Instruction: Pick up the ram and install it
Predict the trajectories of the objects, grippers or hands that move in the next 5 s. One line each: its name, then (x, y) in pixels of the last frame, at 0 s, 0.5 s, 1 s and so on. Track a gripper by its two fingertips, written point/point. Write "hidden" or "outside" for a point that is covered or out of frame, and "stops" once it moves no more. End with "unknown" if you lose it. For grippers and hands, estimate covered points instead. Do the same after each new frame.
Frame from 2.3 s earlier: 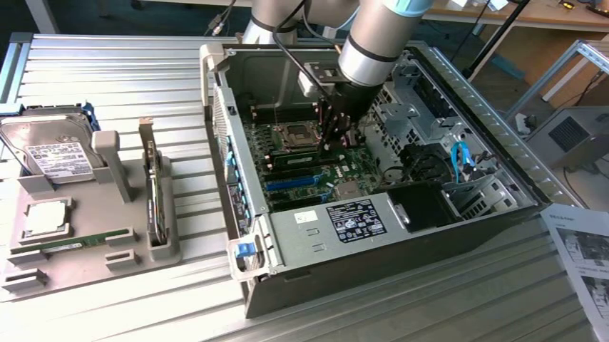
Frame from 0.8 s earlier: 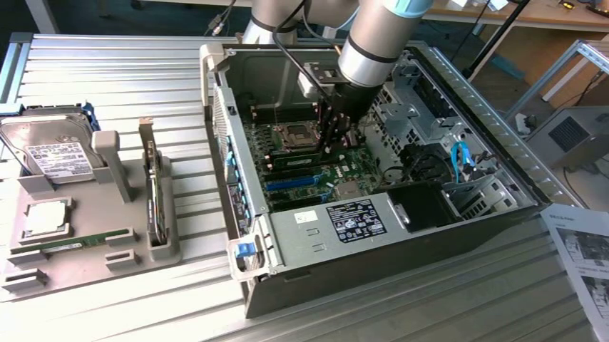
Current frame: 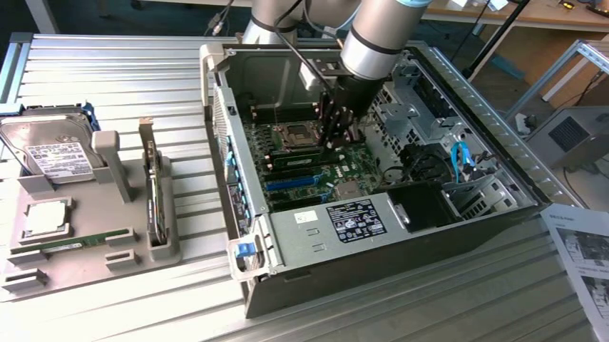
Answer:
gripper: (324, 144)/(327, 151) (326, 136)/(329, 143) (328, 129)/(332, 136) (331, 122)/(334, 129) (333, 115)/(336, 122) (335, 110)/(338, 117) (336, 106)/(339, 113) (336, 106)/(340, 113) (338, 101)/(341, 108) stops

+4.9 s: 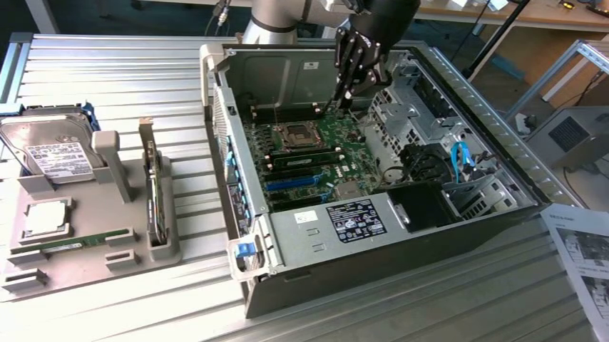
gripper: (339, 98)/(342, 105) (339, 98)/(342, 105) (339, 100)/(342, 104) (340, 102)/(341, 102) (340, 102)/(341, 102) (340, 102)/(340, 102) (340, 102)/(340, 102) (348, 101)/(348, 102) (351, 102)/(352, 102) stops

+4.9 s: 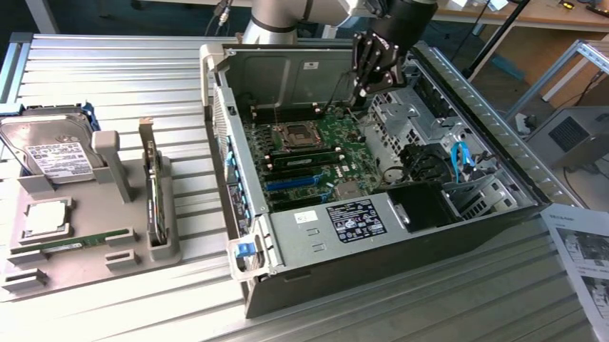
gripper: (356, 102)/(356, 102) (355, 104)/(356, 104) (354, 107)/(354, 107) (353, 111)/(353, 111) (352, 114)/(352, 114) (350, 117)/(351, 118) (349, 121)/(349, 121) (348, 125)/(348, 125) (347, 130)/(347, 130) (345, 136)/(345, 136) (344, 143)/(344, 143)

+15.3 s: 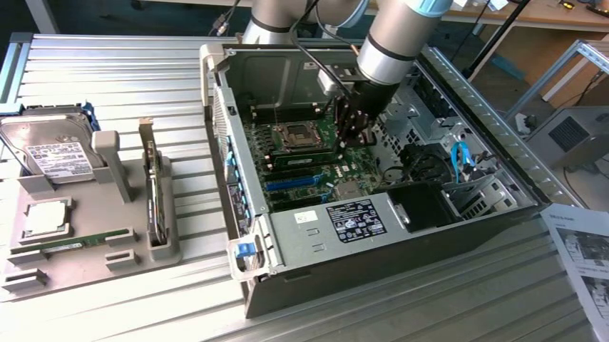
gripper: (339, 150)/(339, 150) (340, 146)/(340, 147) (341, 144)/(341, 144) (341, 144)/(341, 144) (339, 144)/(339, 145) (333, 145)/(333, 145) (328, 146)/(328, 146) (324, 146)/(324, 146) (320, 147)/(320, 147) (317, 147)/(317, 148) (313, 148)/(313, 148)

